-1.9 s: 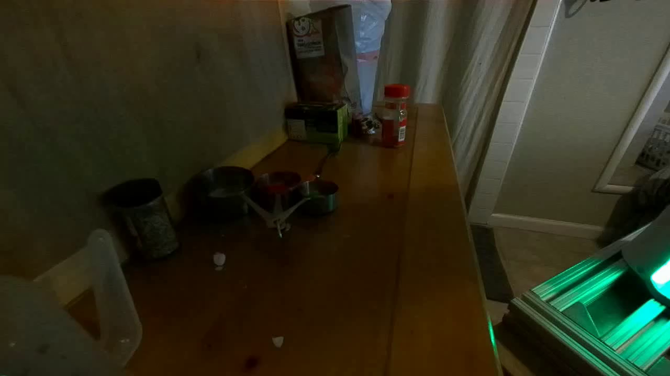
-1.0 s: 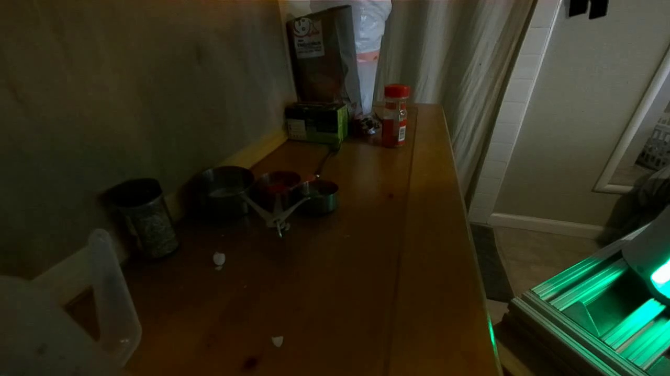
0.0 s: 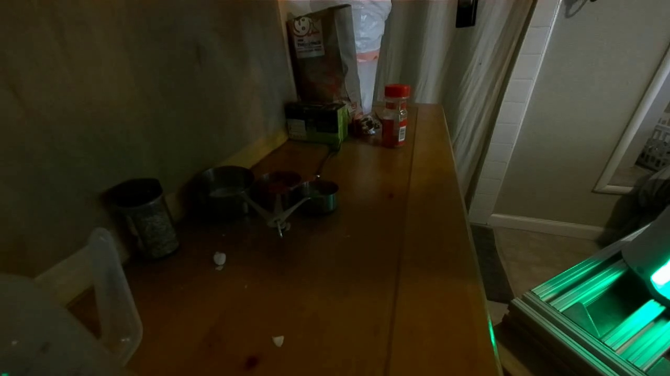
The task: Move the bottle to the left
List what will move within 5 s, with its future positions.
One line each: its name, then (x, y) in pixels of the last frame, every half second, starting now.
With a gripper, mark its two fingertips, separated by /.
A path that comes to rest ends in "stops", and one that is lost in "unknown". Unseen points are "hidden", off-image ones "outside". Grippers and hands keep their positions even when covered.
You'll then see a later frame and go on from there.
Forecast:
red-capped spice bottle: (395, 115) (395, 115) (395, 115) (395, 115) (395, 115) (395, 115) (394, 115) (390, 116) (385, 104) (377, 84) (353, 86)
gripper: (468, 27)/(463, 30) (443, 48)/(430, 43) (415, 78)/(400, 79) (415, 75)/(402, 84) (413, 85)/(400, 94) (409, 93)/(396, 102) (403, 98)/(391, 107) (397, 103)/(390, 109) (391, 89)/(384, 95) (382, 62)/(379, 68) (361, 68)/(364, 73)

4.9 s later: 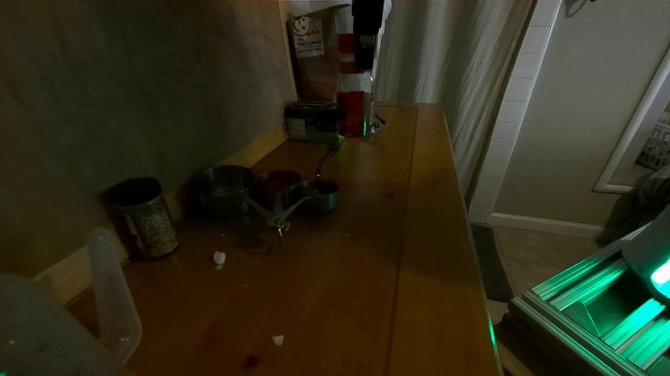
red-capped spice bottle: (355, 86) (339, 86) (310, 91) (273, 110) (256, 126) (254, 128) (259, 127) (259, 132) (256, 142) (254, 147) (254, 147)
gripper: (361, 68)/(363, 73) (357, 69)/(359, 74) (316, 65)/(316, 75) (277, 90)/(274, 99) (257, 109)/(253, 121) (259, 105)/(250, 117) (263, 106)/(253, 118) (267, 111)/(255, 124) (263, 122)/(251, 134) (264, 122)/(248, 138) (259, 82)/(233, 97)

